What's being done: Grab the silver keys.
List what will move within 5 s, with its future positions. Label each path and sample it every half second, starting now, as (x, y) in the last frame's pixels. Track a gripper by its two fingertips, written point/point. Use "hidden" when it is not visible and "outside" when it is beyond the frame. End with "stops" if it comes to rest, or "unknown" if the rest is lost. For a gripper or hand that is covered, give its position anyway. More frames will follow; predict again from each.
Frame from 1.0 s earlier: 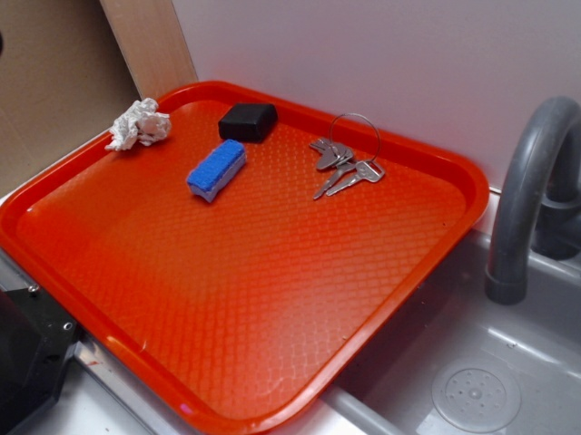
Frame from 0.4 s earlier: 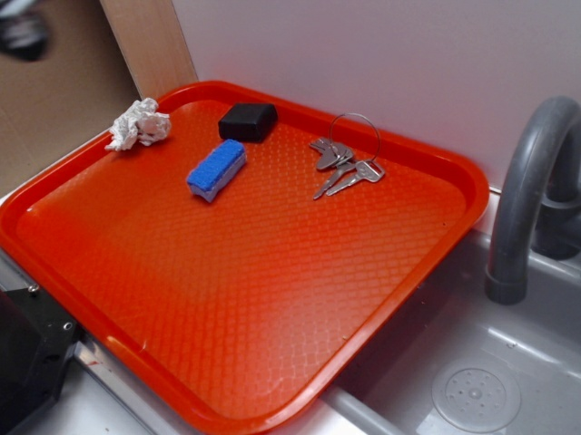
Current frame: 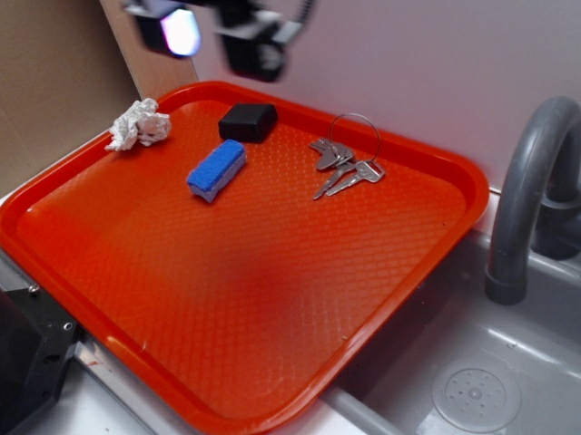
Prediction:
robot's right gripper: (177, 51)/(243, 65) (316, 64)/(383, 80) (288, 47)/(342, 55) (270, 48)/(322, 58) (295, 52)/(319, 71) (300, 49)/(303, 78) (267, 62)/(270, 94) (270, 68)/(279, 100) (300, 84)/(316, 119) (327, 107)/(346, 140) (322, 119)/(336, 141)

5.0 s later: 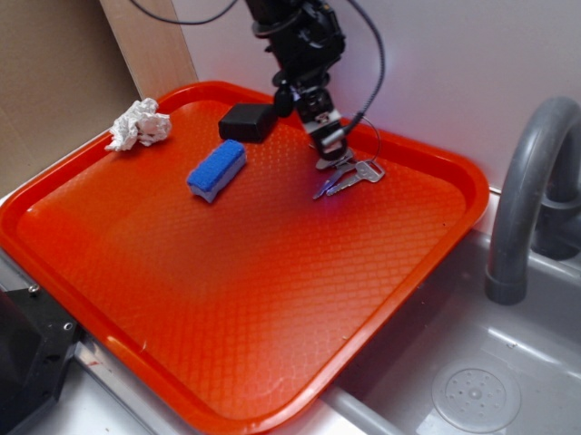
robot's right gripper: (322, 119)/(336, 141) (307, 138)/(313, 148) (281, 127)/(291, 147) (257, 115)/(277, 151) (255, 109)/(277, 145) (301, 105)/(325, 141) (323, 94)/(343, 126) (328, 104)/(345, 137) (343, 129)/(357, 160) (349, 136)/(353, 167) (355, 145)/(360, 159)

